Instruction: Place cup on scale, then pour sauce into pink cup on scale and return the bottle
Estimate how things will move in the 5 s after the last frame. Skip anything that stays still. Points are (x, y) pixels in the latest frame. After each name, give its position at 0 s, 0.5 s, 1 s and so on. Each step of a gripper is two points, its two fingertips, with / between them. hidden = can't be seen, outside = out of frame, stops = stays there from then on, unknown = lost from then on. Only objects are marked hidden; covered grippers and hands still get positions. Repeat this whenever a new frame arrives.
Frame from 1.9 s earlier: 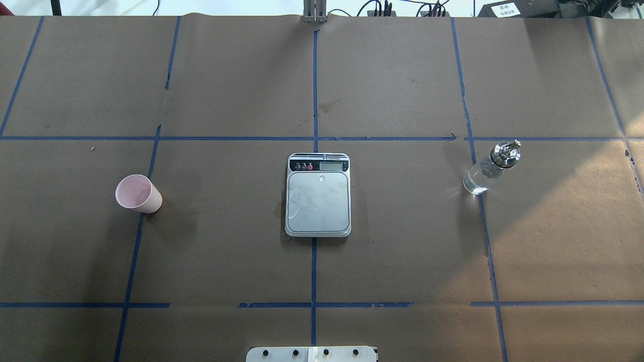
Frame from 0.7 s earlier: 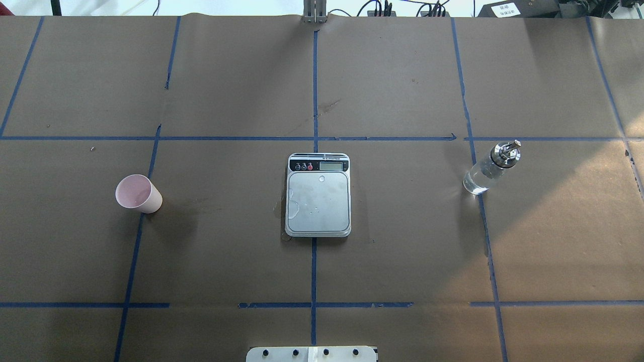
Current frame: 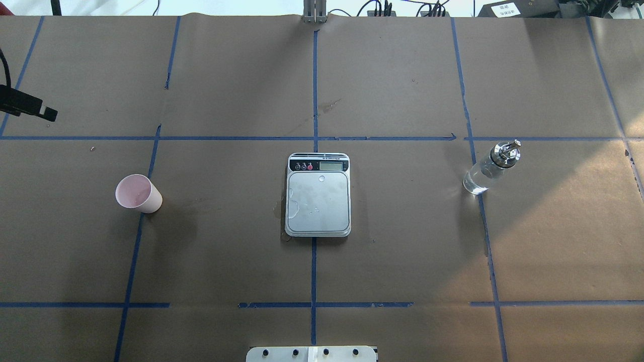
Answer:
pink cup: (139, 194) (139, 194) (139, 194) (139, 194) (139, 194) (139, 194) (142, 191) (188, 184) (254, 175) (317, 168) (322, 181)
robot's left gripper: (23, 112)/(56, 117) (65, 132)/(101, 128) (83, 168)/(120, 164) (92, 191)/(129, 189) (96, 194)/(132, 192) (106, 196)/(135, 195) (127, 194)/(128, 193) (138, 169)/(140, 168) (231, 149)/(232, 148) (298, 176)/(299, 175) (306, 190)/(308, 189)

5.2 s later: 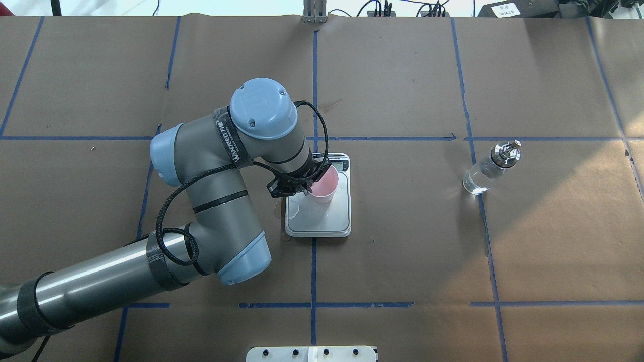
robot's left gripper: (306, 190)/(307, 190) (299, 194)/(309, 189) (282, 199)/(317, 183) (264, 174)/(305, 153) (208, 135)/(253, 118) (166, 109)/(213, 94) (124, 103)/(171, 92) (45, 86)/(96, 85) (34, 83)/(85, 83) (31, 80)/(83, 80) (29, 78)/(81, 78)
robot's right gripper: outside outside outside outside (604, 150)/outside (542, 177)/(587, 182) (500, 191)/(543, 193) (489, 193)/(529, 191) (473, 191)/(513, 188) (474, 188)/(514, 183) (471, 176)/(510, 171)

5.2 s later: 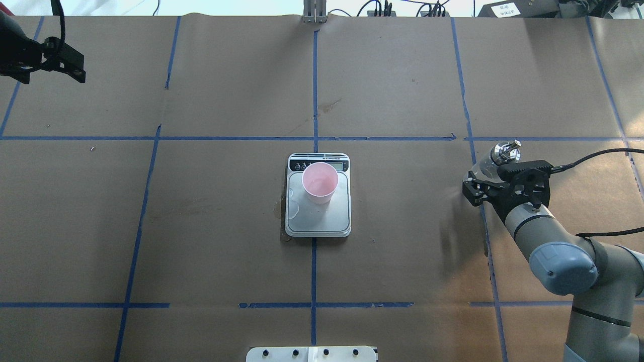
clear glass bottle with metal spout: (491, 169) (491, 169) (490, 167) (486, 163) (470, 151) (447, 131) (433, 122) (427, 124) (421, 126) (414, 129) (407, 132)
robot's left gripper: (29, 78)/(81, 78) (29, 78)/(81, 78) (30, 78)/(82, 77) (31, 77)/(83, 77) (31, 78)/(83, 77) (20, 74)/(73, 74) outside/(17, 84) outside outside outside outside
robot's right gripper: (470, 174)/(509, 169) (469, 171)/(508, 167) (460, 165)/(499, 161) (460, 162)/(495, 157) (458, 153)/(485, 150) (433, 134)/(463, 126) (410, 124)/(439, 109) (416, 130)/(439, 108) (415, 136)/(434, 113) (400, 140)/(411, 118) (403, 136)/(405, 115)

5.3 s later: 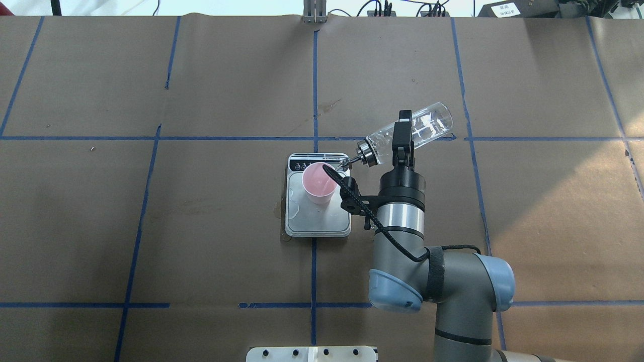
clear glass bottle with metal spout: (403, 134) (402, 122) (400, 118) (398, 128) (393, 135) (388, 142) (411, 146) (432, 151) (478, 160) (501, 162) (508, 158)
robot's right gripper: (406, 132)/(404, 112) (408, 121)/(400, 101) (405, 114)/(397, 93) (399, 124)/(399, 104) (390, 133)/(399, 113) (379, 141)/(396, 122) (388, 148)/(415, 132) (419, 150)/(449, 140) (450, 157)/(480, 154) (477, 158)/(505, 161) (490, 153)/(518, 156)

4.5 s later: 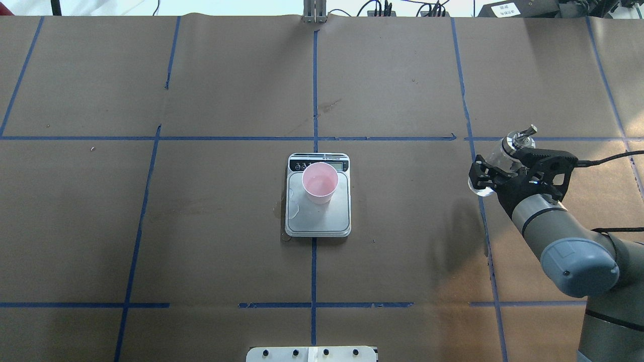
robot's right gripper: (476, 159)/(504, 161) (490, 153)/(518, 156) (481, 148)/(508, 152) (479, 150)/(506, 152) (477, 151)/(504, 154) (477, 153)/(504, 156) (476, 154)/(503, 157) (471, 155)/(507, 159) (466, 160)/(504, 164) (472, 169)/(510, 172) (483, 187)/(522, 191)

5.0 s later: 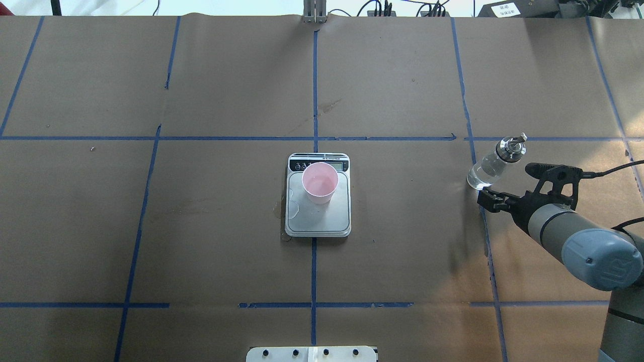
robot's right gripper: (483, 189)/(522, 193) (497, 204)/(540, 211) (537, 191)/(581, 199) (609, 169)/outside outside outside outside outside outside stops

